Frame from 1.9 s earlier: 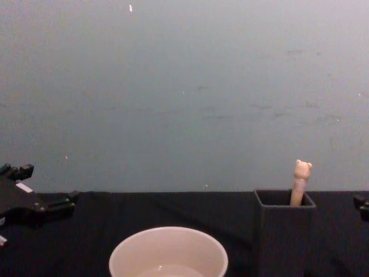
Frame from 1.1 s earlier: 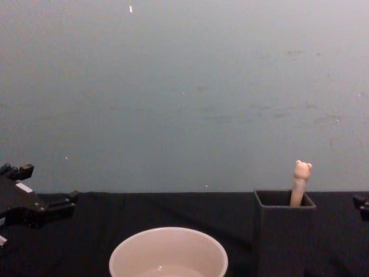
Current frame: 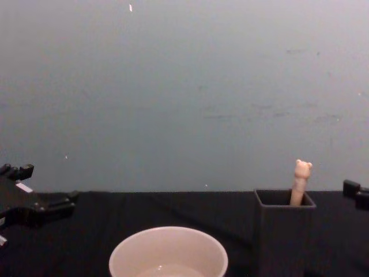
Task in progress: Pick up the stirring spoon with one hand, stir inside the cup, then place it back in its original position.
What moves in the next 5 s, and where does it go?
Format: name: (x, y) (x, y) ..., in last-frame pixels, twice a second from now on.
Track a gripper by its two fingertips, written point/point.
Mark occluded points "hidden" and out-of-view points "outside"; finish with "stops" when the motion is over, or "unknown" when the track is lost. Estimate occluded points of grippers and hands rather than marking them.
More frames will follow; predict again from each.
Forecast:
spoon with bear-shaped handle: (293, 216) (293, 216) (293, 216) (293, 216) (293, 216) (293, 216) (294, 216) (295, 214) (294, 193) (290, 144) (264, 121)
robot's right gripper: (348, 187)/outside (313, 185)/(347, 165) (285, 168)/(320, 158) (279, 174)/(314, 167) (277, 176)/(312, 169) (280, 175)/(308, 169) (289, 173)/(301, 170) (292, 173)/(300, 171) (295, 150)/(302, 150) (302, 89)/(310, 90) (279, 60)/(286, 63)

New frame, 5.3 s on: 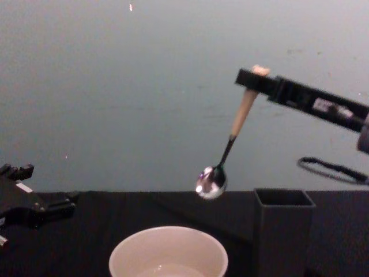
spoon with bear-shaped handle: (234, 133) (195, 181) (173, 215) (154, 231) (161, 223) (186, 221) (170, 240) (161, 222) (163, 226) (167, 237) (172, 234)
robot's right gripper: (243, 79)/(250, 80) (193, 124)/(201, 123) (164, 168)/(172, 163) (131, 188)/(139, 182) (140, 172)/(148, 167) (172, 171)/(180, 165) (152, 194)/(160, 187) (138, 174)/(146, 169) (168, 162)/(176, 158) (164, 186)/(172, 180) (133, 187)/(142, 181)

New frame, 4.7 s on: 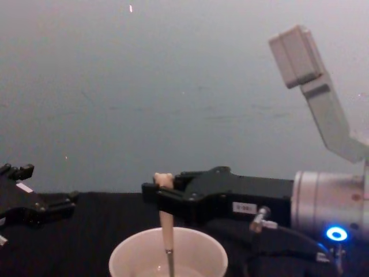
spoon with bear-shaped handle: (169, 242) (174, 230) (180, 223) (180, 238) (161, 243) (155, 228) (176, 206) (193, 172) (209, 139) (255, 111) (287, 119)
robot's right gripper: (149, 191)/(158, 184) (134, 183)/(143, 178) (163, 174)/(171, 169) (157, 198)/(164, 191) (120, 203)/(129, 196) (124, 181)/(133, 175) (151, 162)/(159, 158) (164, 135)/(173, 134) (195, 86)/(204, 88) (259, 49)/(266, 53) (291, 61)/(298, 64)

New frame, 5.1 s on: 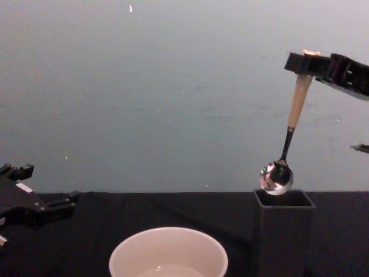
spoon with bear-shaped handle: (292, 123) (291, 155) (289, 188) (289, 199) (288, 210) (289, 214) (290, 216) stops
robot's right gripper: (293, 65)/(301, 68) (289, 99)/(297, 102) (284, 138)/(292, 140) (282, 155)/(289, 156) (284, 162)/(292, 163) (285, 164)/(293, 166) (281, 163)/(294, 165) (272, 161)/(301, 166) (277, 137)/(314, 144) (339, 143)/outside (354, 196)/outside

